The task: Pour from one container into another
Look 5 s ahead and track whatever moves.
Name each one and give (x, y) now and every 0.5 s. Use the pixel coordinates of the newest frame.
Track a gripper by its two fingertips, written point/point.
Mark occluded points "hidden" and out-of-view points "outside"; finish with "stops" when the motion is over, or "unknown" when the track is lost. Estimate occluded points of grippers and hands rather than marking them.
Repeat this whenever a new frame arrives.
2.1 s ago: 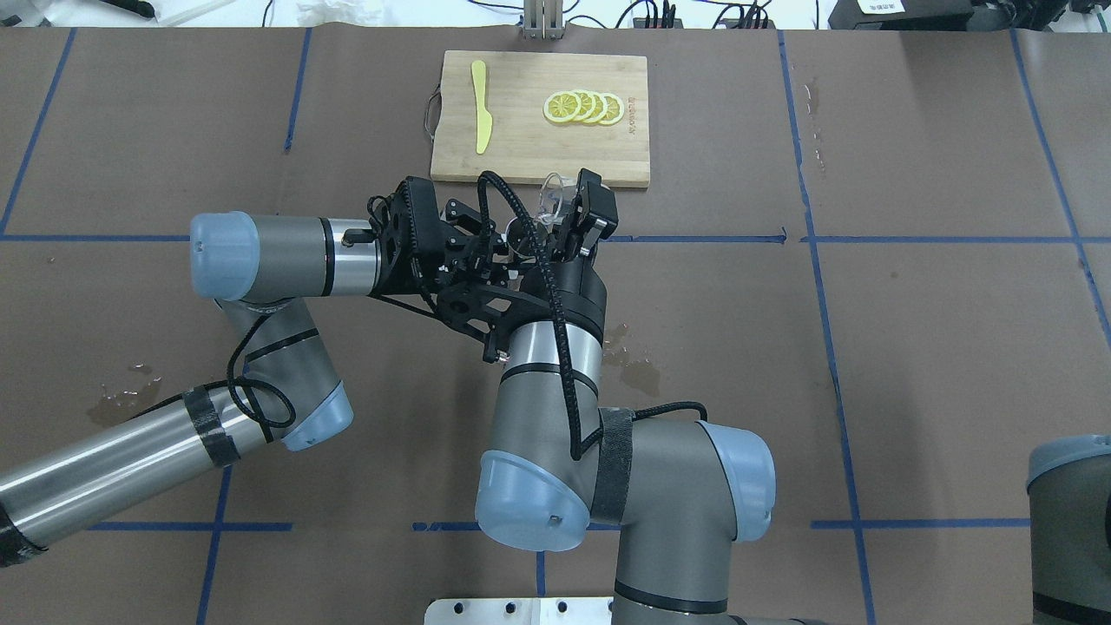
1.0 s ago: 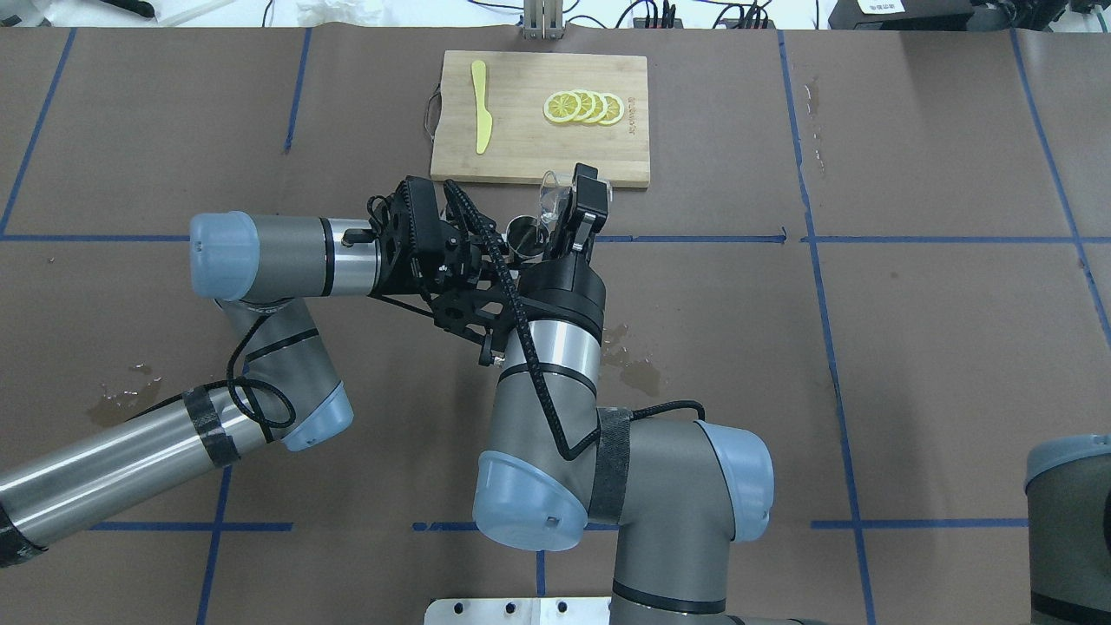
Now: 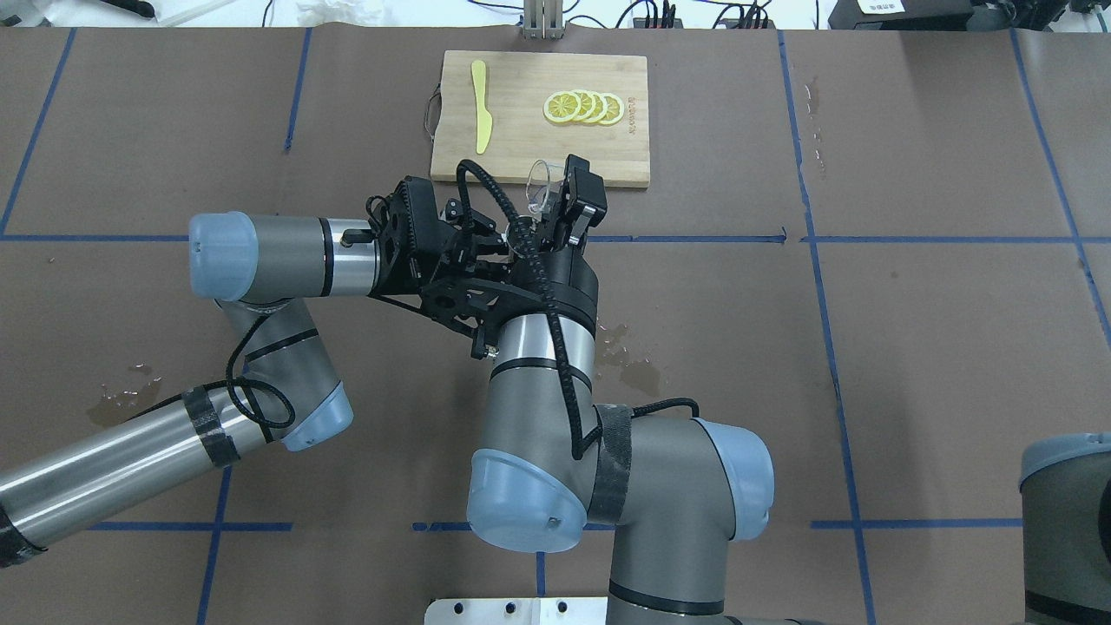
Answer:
steel jigger: (524, 243) hidden hidden hidden hidden (384, 226) (269, 214) (154, 202) (88, 242) (89, 271) (100, 285)
clear glass cup: (557, 191) (564, 190) (579, 189) (585, 195) (592, 201) stops
robot's left gripper: (534, 253)/(538, 269) (534, 254)/(537, 269) (533, 253)/(536, 269) (531, 249)/(534, 265) (491, 240)/(495, 256) (400, 228)/(406, 244) (272, 219)/(281, 231) (163, 192)/(175, 199) (108, 236)/(122, 240) (104, 262)/(119, 265) (113, 276)/(129, 279)
robot's right gripper: (551, 189)/(575, 157) (554, 188)/(594, 160) (562, 194)/(609, 174) (569, 202)/(618, 186) stops

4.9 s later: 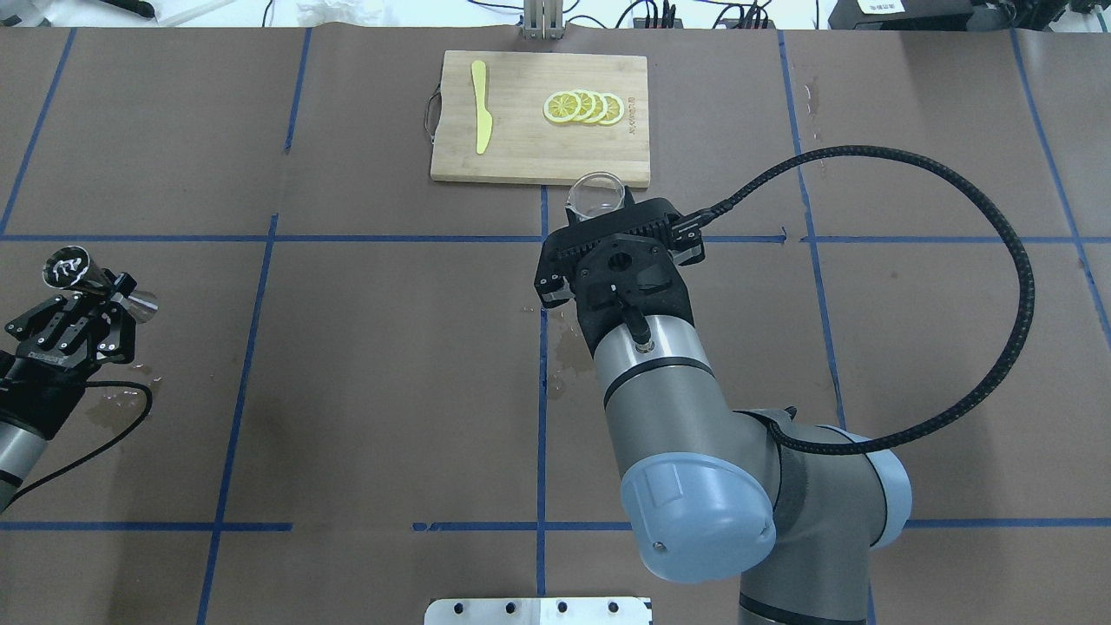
steel jigger: (99, 285) (104, 285) (109, 286) (117, 290) (133, 305) (150, 319) (165, 333) (178, 342) (190, 351) stops
robot's left gripper: (113, 273)/(128, 276) (117, 277)/(134, 279) (117, 268)/(133, 269) (125, 279)/(142, 279) (153, 297)/(169, 298) (165, 312)/(181, 314) (175, 322)/(190, 324) (193, 333)/(207, 336) (203, 342)/(218, 344) stops

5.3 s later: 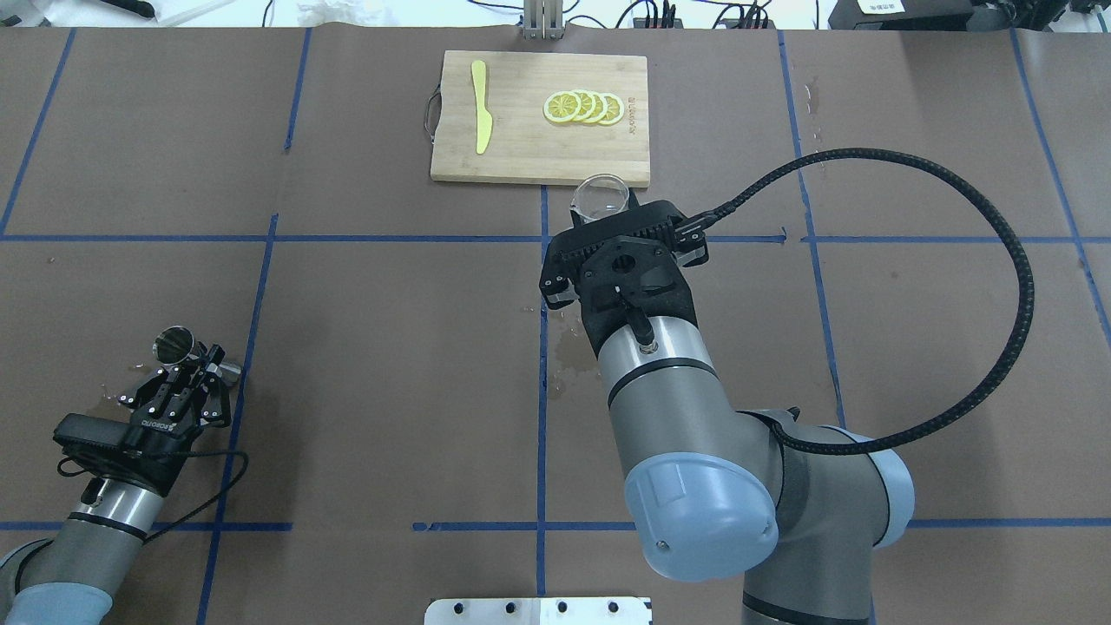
robot's left gripper: (206, 346)/(221, 348) (208, 349)/(223, 351) (209, 350)/(223, 353) (205, 351)/(226, 355) (194, 352)/(234, 360) (179, 353)/(242, 364) (165, 343)/(226, 352) (136, 330)/(196, 344) (102, 323)/(159, 352) (38, 269)/(95, 322) outside/(37, 265)

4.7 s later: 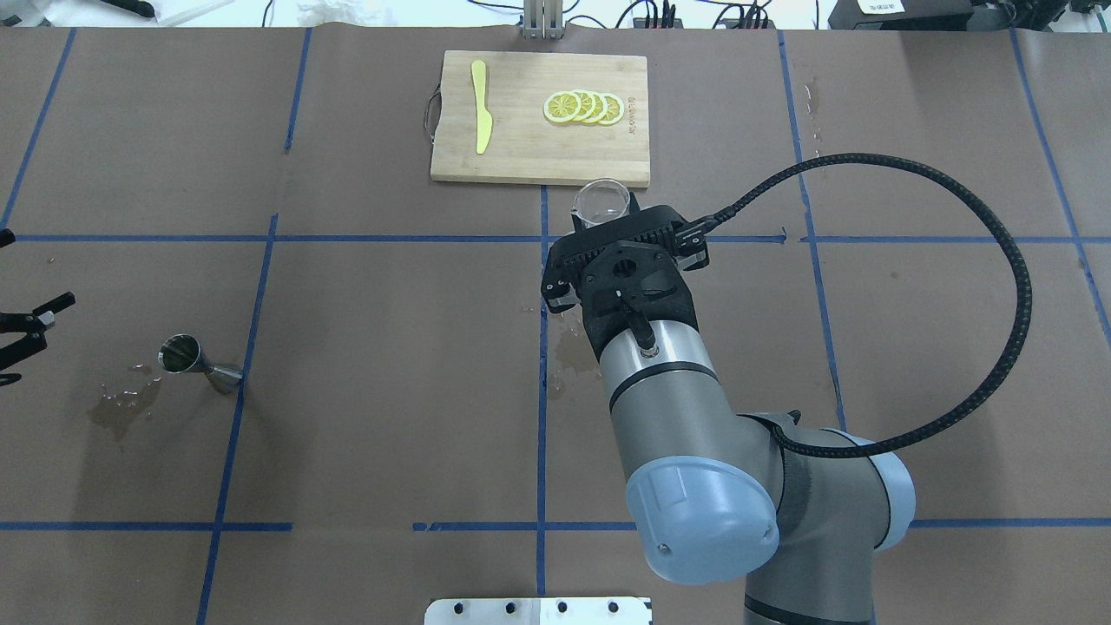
clear glass cup: (601, 210) (601, 211) (601, 212) (601, 212) (601, 212) (602, 213) (602, 214) (618, 220) (665, 240) (732, 267) (780, 289)
robot's left gripper: (15, 234)/(72, 293) outside outside outside outside outside outside outside stops
robot's right gripper: (579, 211)/(626, 195) (579, 212)/(626, 196) (579, 213)/(626, 197) (579, 213)/(626, 198) (580, 214)/(627, 199) (580, 215)/(627, 200) (580, 215)/(627, 200) (586, 218)/(633, 202) (642, 239)/(686, 225) (710, 262)/(752, 253) (755, 282)/(792, 276)

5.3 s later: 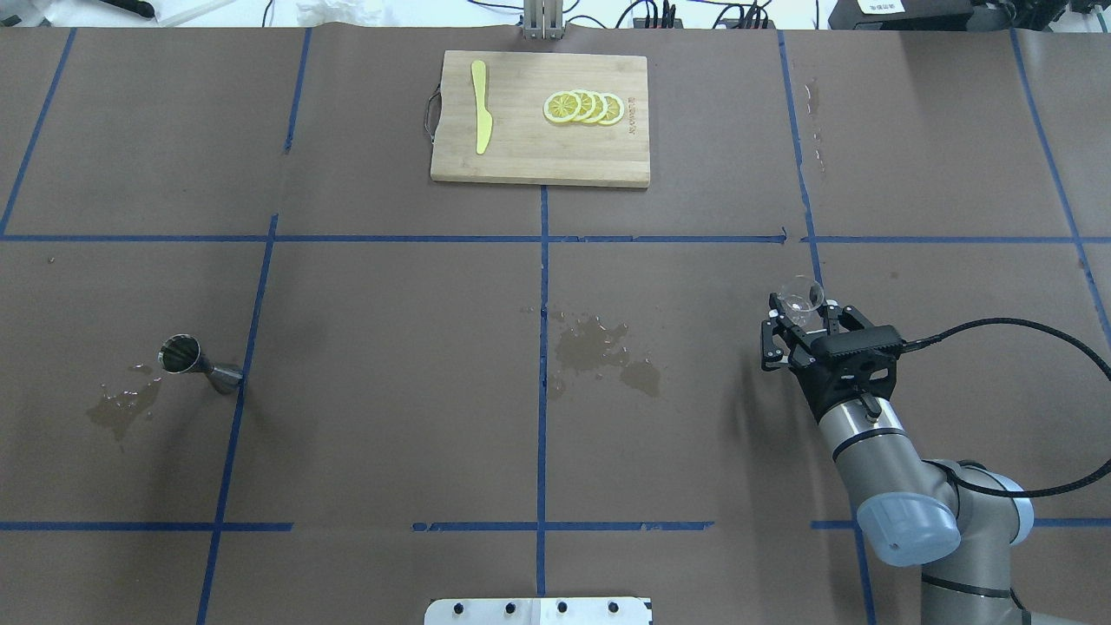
clear glass cup: (799, 300) (851, 311) (860, 315) (861, 317) (859, 319) (858, 322) (858, 325) stops
robot's right gripper: (775, 294)/(811, 288) (828, 304)/(864, 297) (834, 307)/(870, 300) (834, 309)/(869, 303) (834, 311)/(869, 306) (831, 313)/(866, 308) (829, 316)/(864, 312) (829, 320)/(863, 316) (818, 326)/(878, 321) (820, 327)/(884, 321) (821, 313)/(888, 305)

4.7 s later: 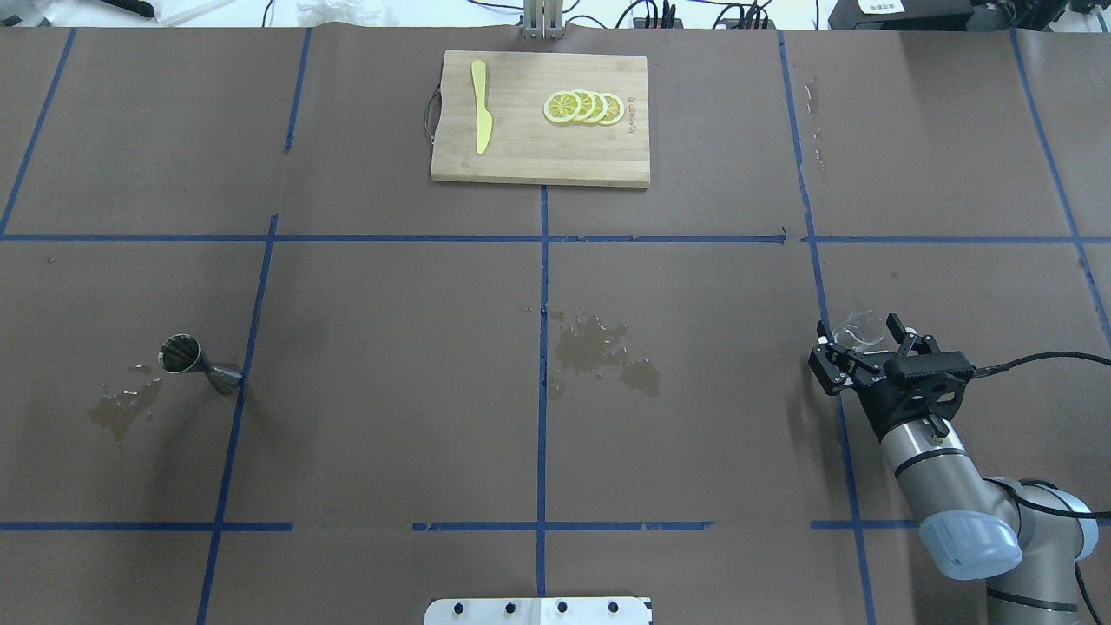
robot's right gripper: (822, 321)/(886, 315) (820, 309)/(888, 299) (828, 280)/(895, 268) (908, 216)/(974, 202) (1063, 196)/outside outside outside outside outside stops

